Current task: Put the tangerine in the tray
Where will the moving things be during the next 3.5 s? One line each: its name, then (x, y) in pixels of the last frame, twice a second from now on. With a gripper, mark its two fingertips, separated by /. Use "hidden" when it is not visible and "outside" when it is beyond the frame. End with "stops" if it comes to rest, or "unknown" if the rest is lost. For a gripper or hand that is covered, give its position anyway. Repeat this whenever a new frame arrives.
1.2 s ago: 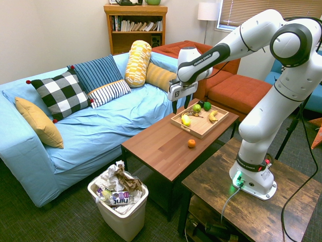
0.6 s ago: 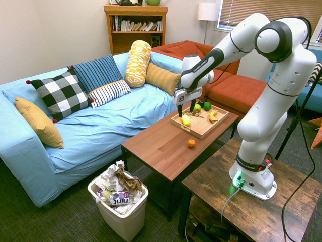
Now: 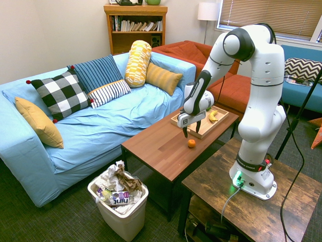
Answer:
orange tangerine: (192, 144) (192, 144) (192, 144) (191, 143) (198, 126) (203, 116) (204, 119) (201, 123)
robot gripper: (186, 138)/(197, 133) (185, 146)/(196, 142) (186, 147)/(196, 143) (188, 146)/(195, 143) (195, 129)/(201, 126) (200, 118)/(206, 116) (201, 121)/(207, 119) (198, 125)/(204, 124)

